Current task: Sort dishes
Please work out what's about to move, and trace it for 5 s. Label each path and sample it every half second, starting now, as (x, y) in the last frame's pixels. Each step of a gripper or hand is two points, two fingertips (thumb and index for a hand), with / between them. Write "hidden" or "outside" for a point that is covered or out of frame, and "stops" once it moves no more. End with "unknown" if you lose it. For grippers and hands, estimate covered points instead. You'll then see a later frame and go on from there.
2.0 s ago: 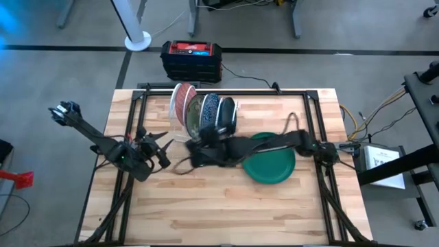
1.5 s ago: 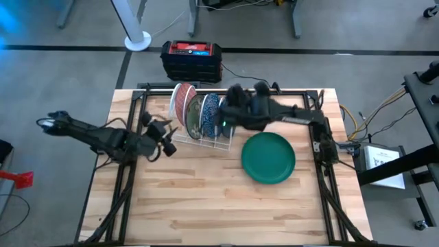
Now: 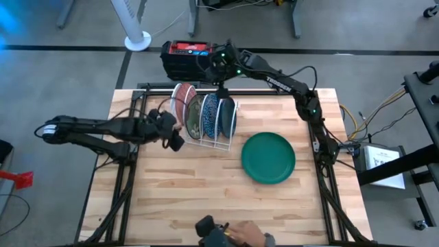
dark navy plate: (227, 117) (227, 117) (227, 117) (226, 118) (226, 118) (225, 122) (223, 127) (222, 131) stops
human hand: (226, 235)/(221, 227) (224, 233)/(214, 226) (218, 231)/(205, 225) (212, 233)/(201, 226) (209, 235)/(198, 228) (209, 235)/(198, 230) (208, 236)/(197, 231) (208, 236)/(197, 232) (208, 237)/(197, 232) (209, 233)/(198, 228) (213, 231)/(203, 224)
robot's left gripper: (176, 121)/(180, 126) (174, 123)/(179, 128) (173, 121)/(179, 125) (171, 120)/(177, 124) (172, 120)/(178, 124) (168, 118)/(174, 122) (170, 120)/(176, 124) (170, 120)/(176, 124) (173, 119)/(177, 122) (174, 118)/(174, 119) (172, 114)/(172, 114)
robot's right gripper: (202, 82)/(202, 82) (203, 87)/(201, 82) (197, 89)/(194, 81) (190, 89)/(188, 80) (187, 94)/(186, 86) (186, 93)/(186, 92) (187, 94)/(186, 93) (186, 96)/(186, 95) (186, 97)/(186, 97) (186, 96)/(186, 96) (190, 91)/(189, 89)

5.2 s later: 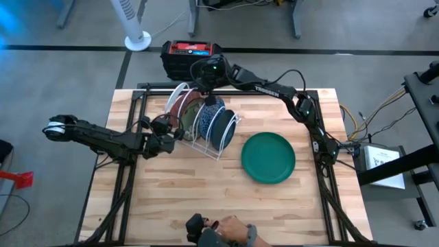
human hand: (215, 230)/(204, 222) (220, 230)/(209, 220) (224, 230)/(212, 219) (220, 233)/(209, 224) (214, 239)/(202, 233) (208, 244)/(195, 242) (208, 246)/(199, 244) (209, 246)/(204, 245) (207, 246)/(202, 245) stops
robot's left gripper: (171, 113)/(171, 113) (170, 111)/(170, 111) (171, 107)/(171, 107) (170, 106)/(170, 106) (171, 106)/(171, 106) (171, 105)/(171, 105) (174, 105)/(174, 105) (179, 104)/(179, 104) (180, 104)/(180, 104) (180, 105)/(180, 105) (177, 104)/(180, 106)
robot's right gripper: (191, 89)/(190, 85) (194, 88)/(193, 80) (199, 84)/(199, 75) (190, 87)/(189, 77) (186, 97)/(184, 88) (187, 97)/(184, 88) (184, 101)/(181, 92) (182, 104)/(180, 96) (180, 102)/(178, 96) (179, 102)/(179, 102) (178, 101)/(178, 101)

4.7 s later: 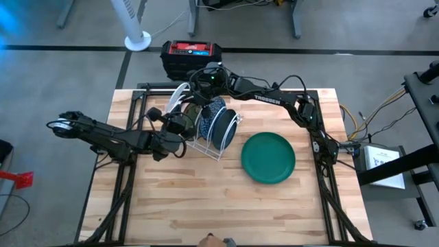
red patterned plate: (180, 112) (174, 115) (169, 119) (169, 132) (169, 145) (172, 158) (186, 174) (199, 188) (207, 192) (213, 196) (213, 196)
robot's left gripper: (180, 105)/(180, 105) (175, 106)/(181, 110) (162, 105)/(172, 113) (159, 111)/(165, 122) (156, 110)/(162, 121) (148, 102)/(154, 114) (152, 105)/(158, 117) (152, 105)/(159, 117) (153, 106)/(160, 117) (161, 115)/(167, 127) (174, 130)/(179, 141)
robot's right gripper: (179, 102)/(179, 102) (177, 103)/(177, 103) (175, 106)/(175, 106) (172, 106)/(172, 106) (169, 125)/(169, 125) (172, 145)/(172, 145) (185, 167)/(185, 167) (190, 171)/(190, 171) (207, 178)/(207, 178) (214, 170)/(214, 170) (247, 170)/(247, 170)

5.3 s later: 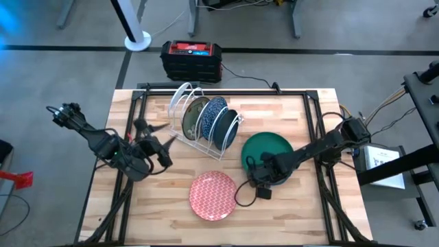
robot's left gripper: (173, 126)/(179, 137) (166, 111)/(171, 118) (164, 100)/(165, 102) (168, 101)/(172, 107) (164, 94)/(171, 101) (169, 96)/(175, 103) (169, 99)/(175, 105) (173, 104)/(177, 109) stops
robot's right gripper: (258, 180)/(259, 176) (262, 181)/(264, 173) (263, 177)/(265, 167) (262, 179)/(264, 168) (268, 191)/(270, 178) (268, 192)/(271, 179) (269, 193)/(271, 181) (267, 189)/(269, 180) (267, 188)/(268, 181) (267, 184)/(267, 184) (267, 185)/(267, 185)

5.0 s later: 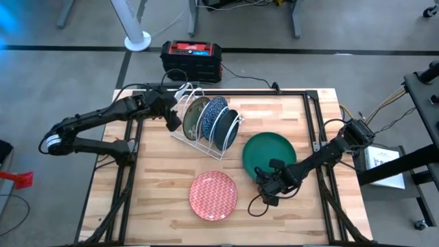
white wire dish rack: (204, 123) (203, 135) (203, 136) (202, 136) (202, 137) (202, 137) (203, 136) (203, 134) (204, 127) (205, 122) (207, 120)
olive floral plate: (197, 119) (200, 127) (200, 127) (200, 128) (200, 128) (200, 128) (200, 127) (200, 125) (201, 119) (201, 114) (202, 112)
blue speckled plate: (215, 118) (211, 136) (210, 136) (209, 137) (209, 137) (209, 137) (210, 137) (210, 135) (210, 129) (213, 124) (216, 119)
dark navy plate: (226, 130) (221, 151) (217, 153) (214, 155) (213, 156) (213, 156) (214, 155) (215, 153) (221, 141) (226, 132) (231, 124)
robot's left gripper: (174, 107)/(177, 112) (175, 111)/(176, 111) (174, 109)/(175, 110) (171, 106)/(177, 111) (164, 103)/(171, 111) (158, 97)/(165, 104) (169, 97)/(175, 106) (167, 99)/(173, 106) (161, 94)/(168, 101) stops
robot's right gripper: (267, 185)/(267, 185) (267, 186)/(267, 186) (267, 187)/(267, 187) (267, 188)/(267, 186) (268, 193)/(271, 186) (261, 185)/(263, 178) (231, 155)/(231, 155) (232, 142)/(232, 142) (237, 126)/(237, 126) (241, 113)/(241, 113) (241, 103)/(241, 103)

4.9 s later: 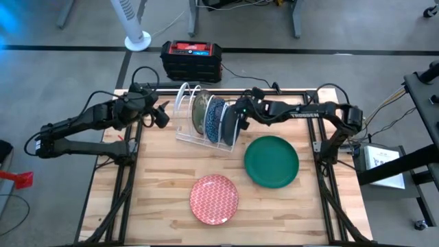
teal green plate: (272, 161) (272, 161) (272, 161) (272, 161) (272, 161) (265, 155) (255, 144) (237, 130) (198, 104) (193, 89) (179, 86)
robot's left gripper: (161, 93)/(168, 101) (162, 93)/(169, 101) (163, 91)/(170, 98) (176, 99)/(179, 109) (178, 98)/(182, 108) (179, 99)/(183, 109) (168, 93)/(173, 103) (151, 87)/(157, 97) (147, 86)/(153, 96) (131, 82)/(137, 92) (132, 83)/(138, 93)
robot's right gripper: (241, 104)/(241, 104) (242, 100)/(242, 100) (265, 125)/(265, 125) (252, 178)/(255, 175) (254, 188)/(260, 181) (255, 183)/(259, 178) (257, 177)/(257, 177) (237, 154)/(237, 154) (195, 130)/(195, 130) (188, 115)/(188, 114) (169, 112)/(169, 112)

